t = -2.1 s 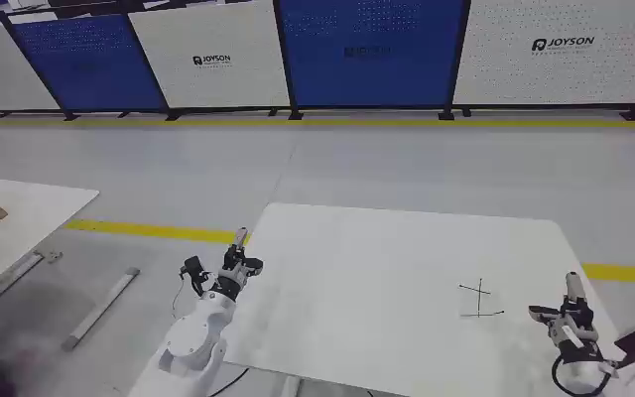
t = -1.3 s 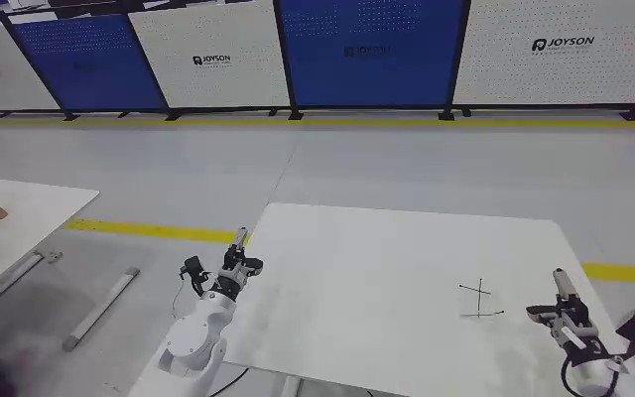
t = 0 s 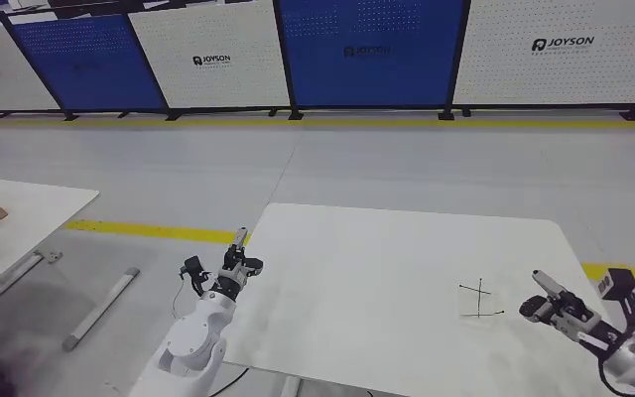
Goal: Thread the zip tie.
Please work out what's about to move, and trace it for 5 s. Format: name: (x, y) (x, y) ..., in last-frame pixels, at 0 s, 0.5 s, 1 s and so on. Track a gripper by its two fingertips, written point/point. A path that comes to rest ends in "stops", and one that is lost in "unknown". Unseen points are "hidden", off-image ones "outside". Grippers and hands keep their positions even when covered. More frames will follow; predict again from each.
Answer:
robot's right gripper: (538, 272)/(524, 302) (533, 270)/(524, 301) (524, 275)/(524, 300) (501, 285)/(513, 305) (499, 284)/(512, 305) (467, 285)/(495, 309) (475, 281)/(502, 303) (492, 283)/(526, 315) (487, 291)/(527, 319) (483, 291)/(523, 319) (479, 295)/(521, 323)

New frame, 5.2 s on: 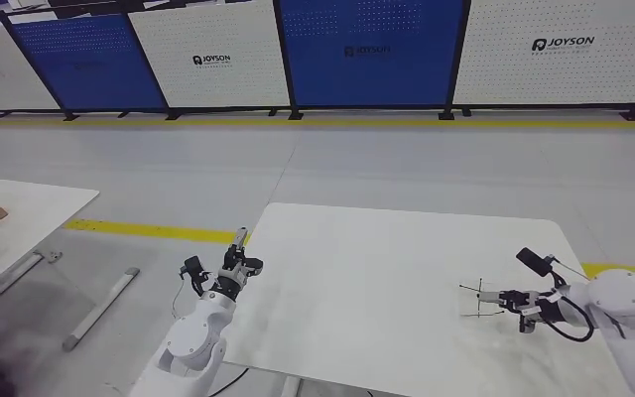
black zip tie: (483, 315) (483, 315) (483, 315) (483, 315) (482, 313) (486, 309) (492, 304) (475, 299) (461, 295) (461, 293) (445, 287)
robot's right gripper: (479, 295)/(520, 323) (485, 299)/(515, 322) (491, 302)/(512, 319) (496, 306)/(508, 316) (497, 308)/(504, 314) (503, 309)/(503, 310) (512, 305)/(513, 305) (505, 297)/(505, 297) (481, 295)/(481, 295) (481, 295)/(481, 295) (467, 284)/(467, 284)

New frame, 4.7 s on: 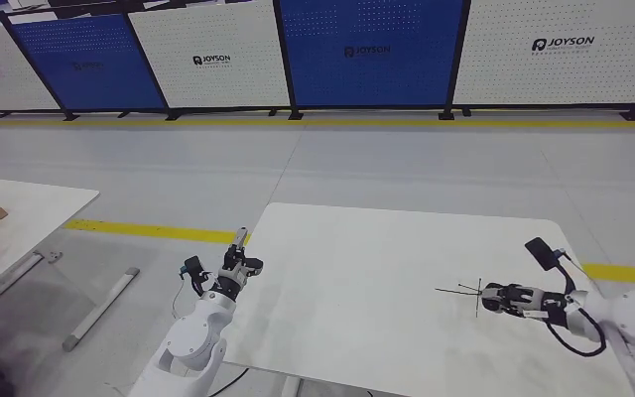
black zip tie: (460, 293) (435, 284) (433, 284) (420, 279) (407, 274) (400, 273) (395, 273) (388, 268) (385, 268) (384, 268) (379, 270)
robot's left gripper: (255, 260)/(242, 226) (255, 260)/(242, 226) (255, 260)/(242, 226) (255, 260)/(242, 226) (255, 260)/(242, 226) (255, 260)/(242, 226) (255, 260)/(242, 226) (255, 260)/(242, 226) (255, 260)/(242, 226) (283, 266)/(269, 224) (299, 280)/(289, 235)
robot's right gripper: (480, 294)/(480, 294) (453, 285)/(453, 285) (450, 285)/(451, 285) (439, 267)/(439, 267) (420, 270)/(421, 270) (419, 264)/(419, 264) (414, 272)/(414, 271) (405, 266)/(406, 266) (401, 265)/(401, 265) stops

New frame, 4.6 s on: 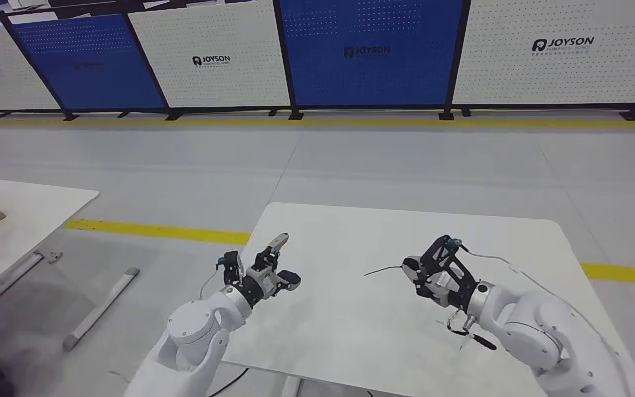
black zip tie: (384, 268) (377, 270) (370, 272) (366, 272) (362, 270) stops
robot's left gripper: (294, 275)/(284, 231) (299, 282)/(287, 236) (316, 288)/(305, 240) (326, 298)/(315, 248) (335, 303)/(324, 251) (335, 303)/(324, 250) (335, 303)/(324, 250) (357, 308)/(342, 251) (358, 296)/(343, 240) (359, 297)/(346, 242) (363, 296)/(348, 244)
robot's right gripper: (401, 265)/(401, 265) (397, 267)/(397, 266) (383, 268)/(383, 268) (379, 262)/(380, 262) (371, 267)/(371, 266) stops

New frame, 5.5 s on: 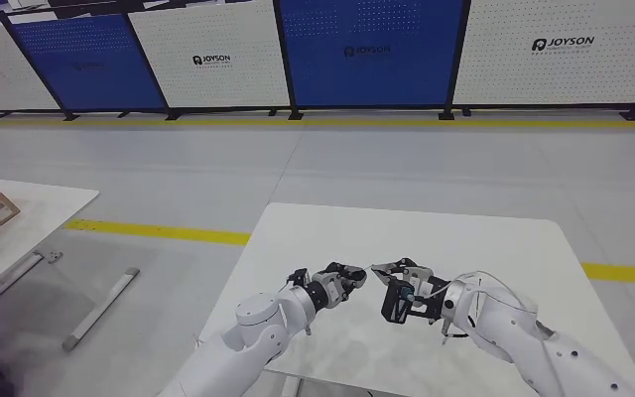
black zip tie: (361, 270) (362, 270) (362, 276) (360, 278) (358, 276) (356, 275) (356, 274) (359, 275) (364, 279) (369, 282) (371, 282)
robot's left gripper: (362, 268)/(361, 265) (361, 267)/(361, 266) (355, 265)/(355, 264) (356, 270)/(356, 269) (355, 266)/(355, 265) (349, 264)/(350, 263) (349, 263)/(349, 263) (354, 264)/(354, 264) (358, 268)/(358, 267) (362, 272)/(362, 271) (367, 274)/(367, 274)
robot's right gripper: (372, 266)/(372, 265) (374, 265)/(374, 264) (395, 283)/(426, 235) (394, 293)/(431, 246) (393, 282)/(424, 257) (396, 276)/(408, 278) (399, 277)/(405, 285) (392, 277)/(392, 292) (395, 280)/(388, 298) (392, 280)/(384, 300) (383, 278)/(379, 300)

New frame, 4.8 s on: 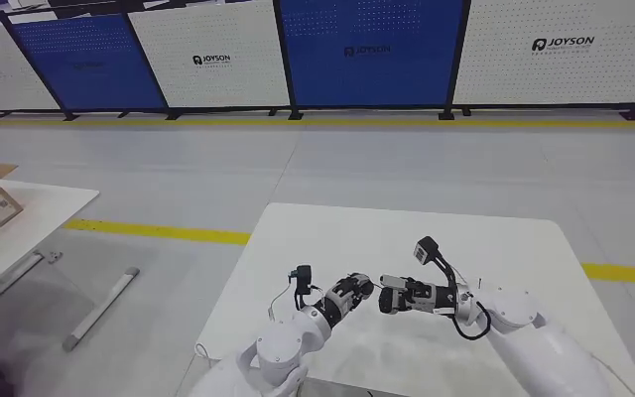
robot's left gripper: (367, 274)/(367, 274) (369, 272)/(369, 272) (368, 271)/(368, 271) (368, 271)/(368, 270) (368, 272)/(368, 272) (368, 271)/(368, 271) (370, 272)/(370, 272) (363, 289)/(367, 255) stops
robot's right gripper: (383, 278)/(379, 300) (389, 275)/(384, 300) (380, 281)/(378, 291) (379, 287)/(379, 287) (386, 277)/(382, 297) (383, 283)/(380, 292) (379, 293)/(379, 293) (378, 293)/(378, 293) (388, 302)/(388, 302) (388, 301)/(388, 301) (386, 283)/(386, 284)

